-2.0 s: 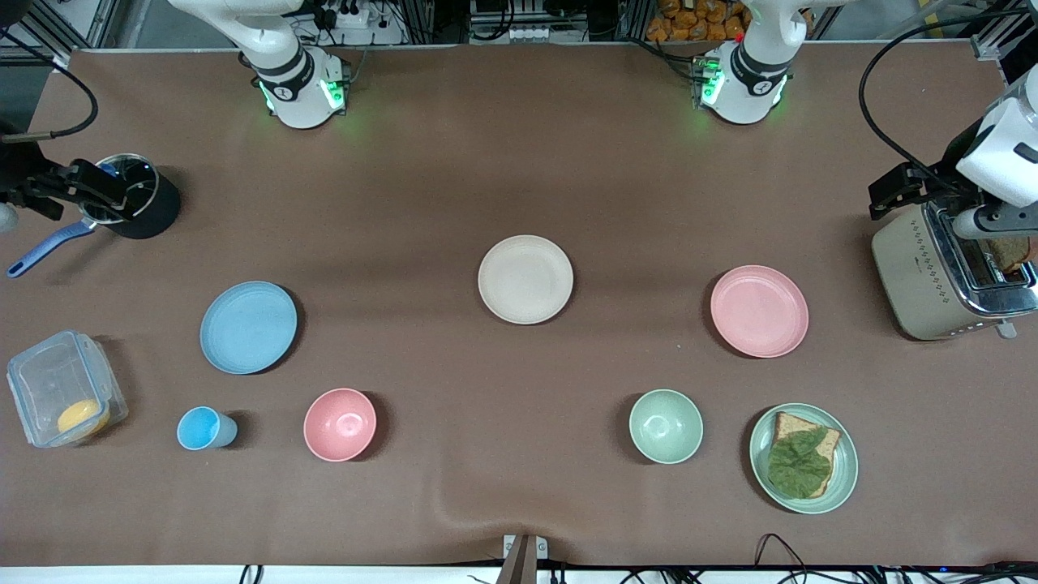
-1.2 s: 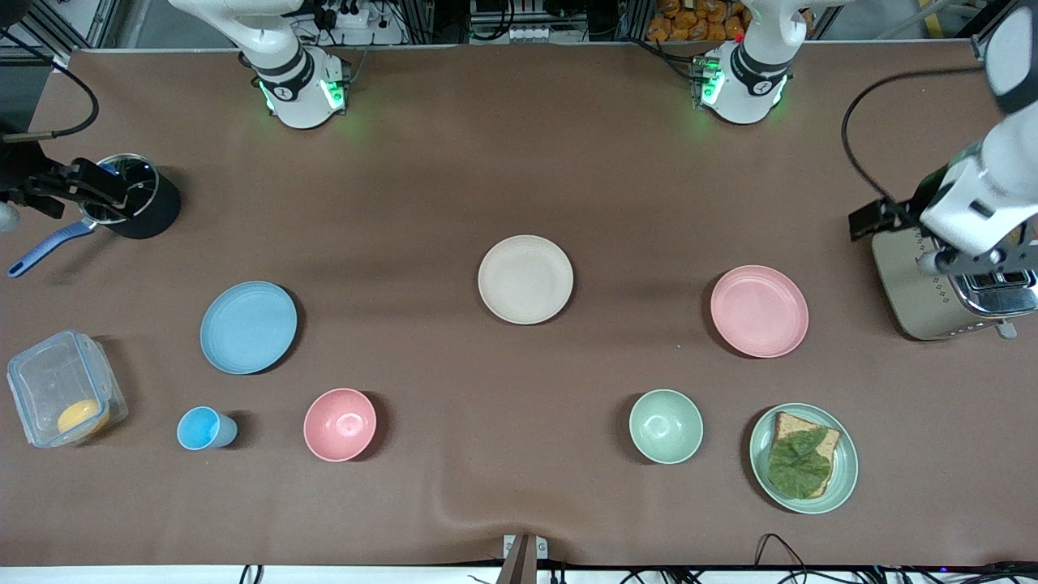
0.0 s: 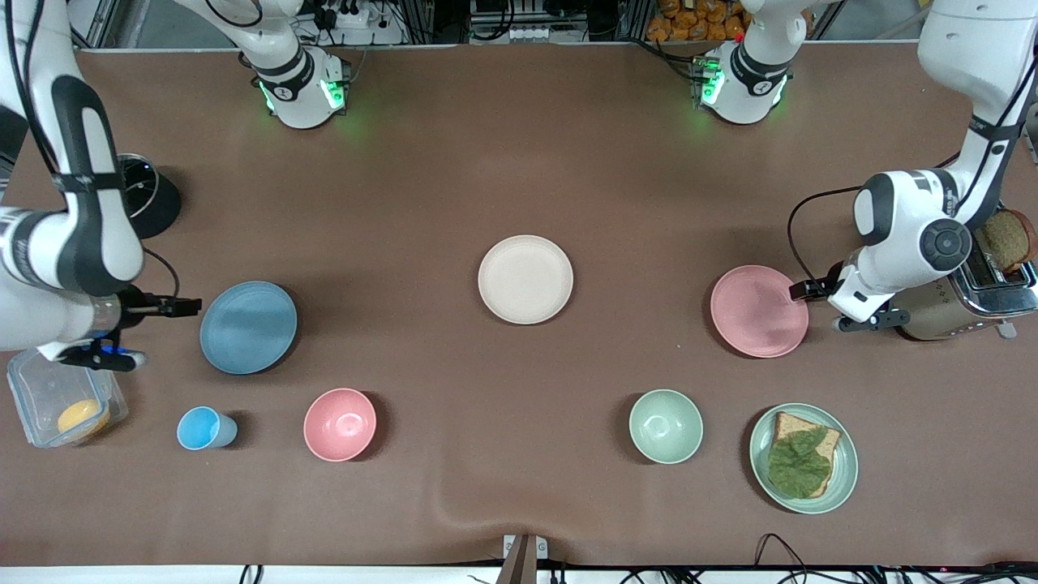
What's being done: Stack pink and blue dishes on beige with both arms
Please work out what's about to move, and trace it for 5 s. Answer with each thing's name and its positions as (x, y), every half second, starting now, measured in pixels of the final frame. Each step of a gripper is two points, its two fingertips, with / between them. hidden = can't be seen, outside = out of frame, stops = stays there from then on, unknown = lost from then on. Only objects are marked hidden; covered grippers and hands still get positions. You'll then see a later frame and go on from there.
pink plate: (759, 311) (756, 309) (752, 308) (716, 293) (649, 270) (573, 253) (539, 254) (531, 266) (528, 272) stops
blue plate: (248, 328) (248, 328) (248, 328) (248, 328) (249, 327) (255, 320) (284, 307) (343, 303) (352, 303) (352, 303) (390, 296)
robot's left gripper: (795, 298)/(833, 292) (794, 301)/(817, 298) (800, 303)/(804, 302) (776, 296)/(779, 296) (700, 269)/(702, 270) (617, 251)/(619, 251) (583, 253)/(585, 253) (577, 267)/(579, 267) (573, 271)/(575, 272) (567, 274)/(569, 274) (560, 279)/(584, 282)
robot's right gripper: (154, 300)/(199, 305) (175, 312)/(216, 318) (187, 313)/(225, 320) (203, 317)/(222, 321) (210, 314)/(212, 314) (204, 308)/(206, 308) (235, 293)/(237, 293) (305, 285)/(306, 285) (305, 284)/(306, 285) (305, 284)/(306, 285) (335, 280)/(336, 281)

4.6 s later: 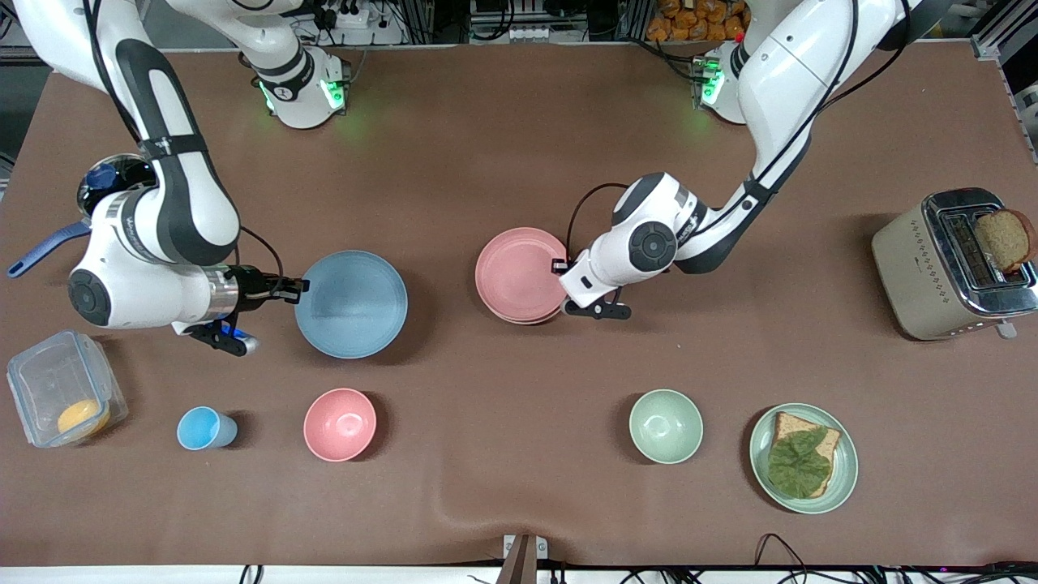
blue plate: (352, 303) (401, 294) (450, 285) (499, 276) (517, 271) (525, 270) stops
robot's left gripper: (567, 275)/(569, 275) (558, 282)/(589, 285) (648, 302)/(698, 301) (761, 269)/(820, 257) (833, 239)/(901, 232) (846, 226)/(916, 222) (864, 219)/(935, 218) (867, 209)/(938, 208) (876, 202)/(946, 200) (873, 201)/(943, 199) (868, 202)/(937, 200)
robot's right gripper: (305, 284)/(307, 285) (356, 274)/(358, 275) (435, 249)/(436, 250) (465, 241)/(467, 242) (482, 237)/(484, 238) (493, 234)/(494, 235) (494, 236)/(495, 237) (487, 233)/(503, 246) (399, 244)/(435, 267) (257, 265)/(298, 276) (135, 243)/(190, 239)

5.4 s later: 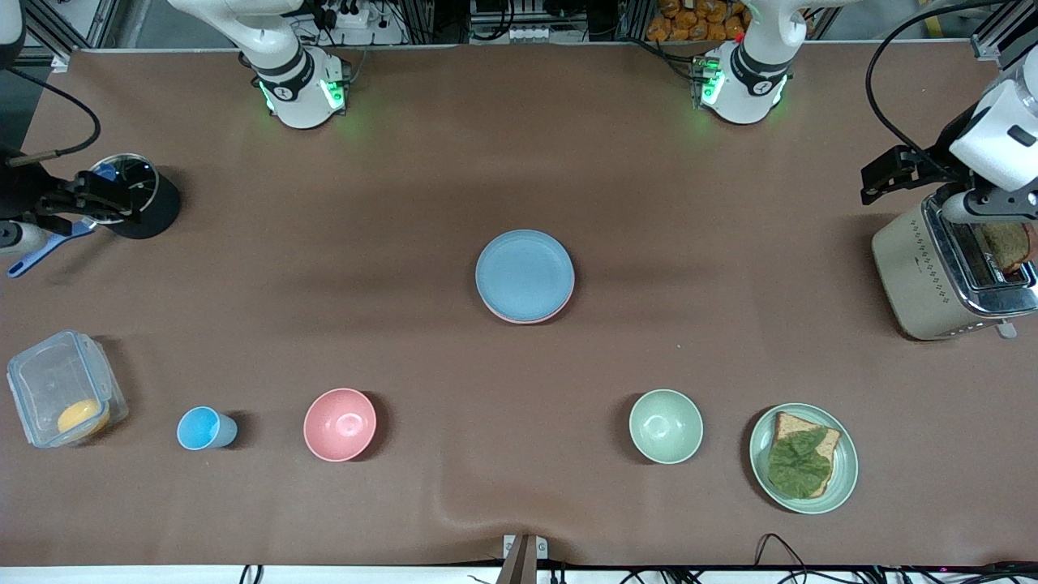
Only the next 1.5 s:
robot's right gripper: (73, 229)/(136, 218) (54, 218)/(120, 212) (46, 216)/(112, 212) unknown

